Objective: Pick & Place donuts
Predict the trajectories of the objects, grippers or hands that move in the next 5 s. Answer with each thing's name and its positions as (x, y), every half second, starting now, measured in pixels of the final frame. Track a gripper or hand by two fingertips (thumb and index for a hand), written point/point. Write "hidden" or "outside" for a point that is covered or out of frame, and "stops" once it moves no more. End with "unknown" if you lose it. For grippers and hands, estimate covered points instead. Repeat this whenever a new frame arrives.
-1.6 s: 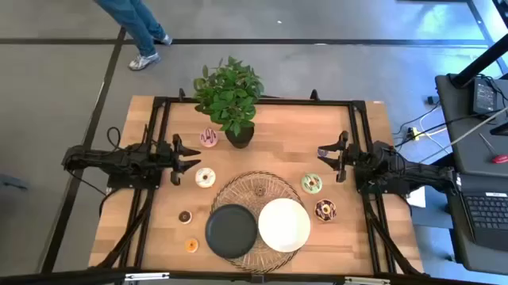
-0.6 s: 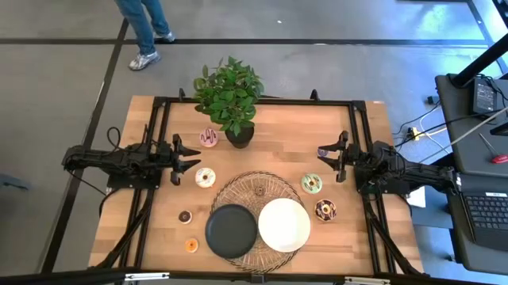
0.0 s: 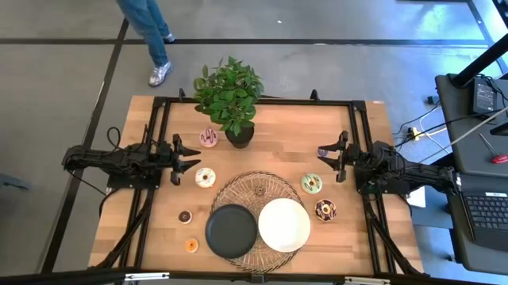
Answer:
hand on the left: outside outside (29, 58)/(21, 62) outside outside outside outside outside outside (11, 127)/(9, 132) (14, 117)/(11, 122)

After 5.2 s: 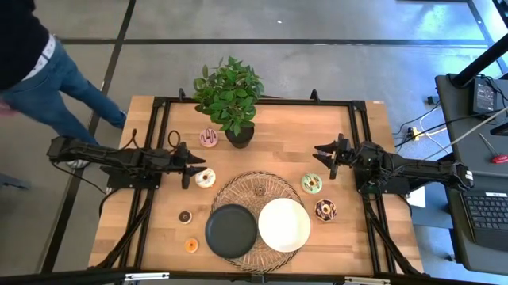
white iced donut: (206, 177) (206, 177) (206, 177) (206, 177) (206, 177) (206, 177) (209, 179) (220, 194) (229, 215) stops
hand on the left: (16, 110)/(12, 115) (13, 78)/(11, 82) (10, 65)/(8, 69) (12, 47)/(11, 51) (29, 39)/(29, 45) (40, 54)/(36, 59) (55, 67)/(48, 72) (56, 54)/(49, 60) (22, 36)/(17, 40) outside outside
robot's left gripper: (206, 162)/(207, 168) (206, 162)/(207, 168) (206, 160)/(208, 169) (206, 161)/(208, 169) (201, 167)/(203, 174) (201, 171)/(203, 176) (206, 171)/(207, 171) (220, 189)/(220, 190) (230, 212)/(230, 212) (230, 211)/(229, 214) (228, 207)/(228, 213)

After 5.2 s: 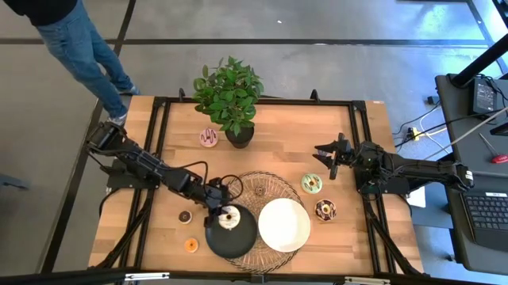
pink iced donut: (209, 138) (209, 138) (209, 138) (209, 138) (209, 138) (207, 135) (215, 166) (225, 205) (231, 231) (231, 240) (231, 243)
robot's left gripper: (228, 206)/(228, 213) (217, 174)/(220, 181) (195, 144)/(202, 147) (201, 132)/(207, 133) (200, 136)/(206, 137) (202, 136)/(204, 137) (207, 153)/(208, 154) (227, 203)/(227, 204) (233, 231)/(233, 232) (231, 236)/(231, 237) (232, 235)/(232, 238)

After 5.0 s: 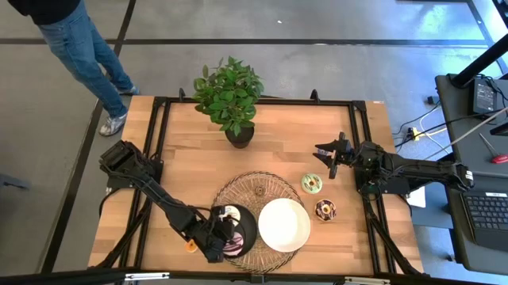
small chocolate donut: hidden hidden hidden hidden hidden hidden hidden hidden hidden (235, 170) (253, 158)
hand on the left: outside outside outside outside outside (119, 21)/(117, 30) (76, 42)/(72, 51) (34, 56)/(28, 62) (28, 66)/(24, 70) (24, 74)/(20, 76) (25, 73)/(21, 76)
robot's left gripper: (232, 235)/(232, 238) (232, 234)/(232, 239) (232, 232)/(232, 240) (201, 203)/(205, 208) (182, 207)/(187, 211) (181, 213)/(186, 216) (186, 214)/(191, 217) (188, 216)/(190, 217) (199, 195)/(200, 196) (234, 166)/(234, 166) (252, 156)/(252, 156)
robot's right gripper: (313, 153)/(315, 146) (313, 153)/(315, 146) (313, 153)/(315, 146) (313, 153)/(315, 146) (313, 153)/(315, 146) (313, 153)/(315, 146) (313, 153)/(315, 146) (313, 153)/(315, 146) (313, 155)/(314, 146) (307, 158)/(308, 149) (285, 165)/(287, 156)

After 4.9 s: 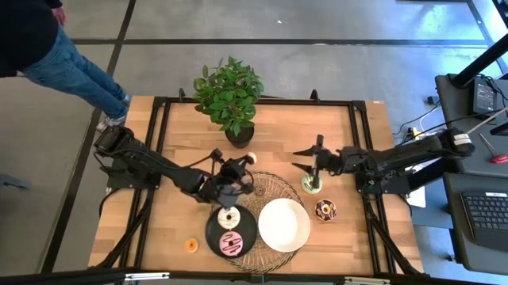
small chocolate donut: (251, 158) (260, 159) (260, 160) (260, 160) (268, 164) (275, 176) (278, 193) (280, 209) (283, 215) (286, 214) (290, 212)
hand on the left: (25, 74)/(21, 76) (25, 72)/(21, 74) (27, 71)/(23, 73) (27, 70)/(23, 72) (26, 70)/(21, 73) outside outside outside outside outside (14, 70)/(6, 76)
robot's left gripper: (249, 156)/(249, 156) (258, 156)/(258, 157) (258, 157)/(258, 158) (258, 157)/(258, 158) (254, 158)/(257, 162) (258, 163)/(262, 169) (259, 164)/(263, 171) (261, 166)/(264, 173) stops
robot's right gripper: (291, 163)/(292, 154) (265, 170)/(266, 161) (260, 168)/(262, 159) (261, 165)/(261, 165) (267, 164)/(267, 164) (291, 202)/(291, 202) (287, 216)/(287, 216) (286, 219)/(286, 218) (287, 221)/(287, 220) (289, 223)/(289, 219) (297, 218)/(297, 213)

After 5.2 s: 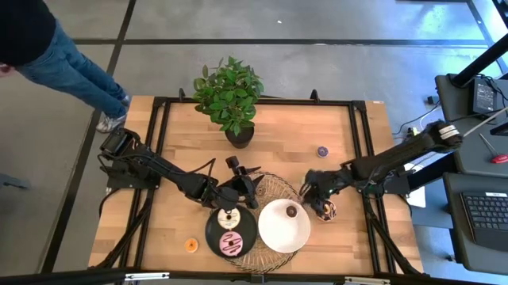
small purple donut: (322, 151) (322, 151) hidden hidden hidden hidden (289, 196) hidden hidden hidden hidden
hand on the left: (14, 70)/(6, 76) (16, 66)/(9, 67) (16, 66)/(9, 66) (21, 67)/(16, 69) (22, 69)/(17, 71) stops
robot's left gripper: (261, 168)/(264, 174) (261, 167)/(264, 174) (260, 167)/(263, 174) (260, 167)/(263, 174) (259, 167)/(262, 173) (258, 165)/(261, 172) (258, 165)/(261, 171) (258, 165)/(261, 171) (259, 167)/(262, 174) (259, 167)/(262, 174) (251, 166)/(254, 172)
robot's right gripper: (302, 202)/(303, 197) (319, 159)/(324, 156) (325, 151)/(330, 148) (324, 152)/(329, 149) (327, 150)/(328, 149) (309, 162)/(309, 161) (288, 193)/(288, 192) (281, 211)/(281, 211) (280, 213)/(280, 211) (281, 214)/(280, 208) (266, 203)/(265, 196)

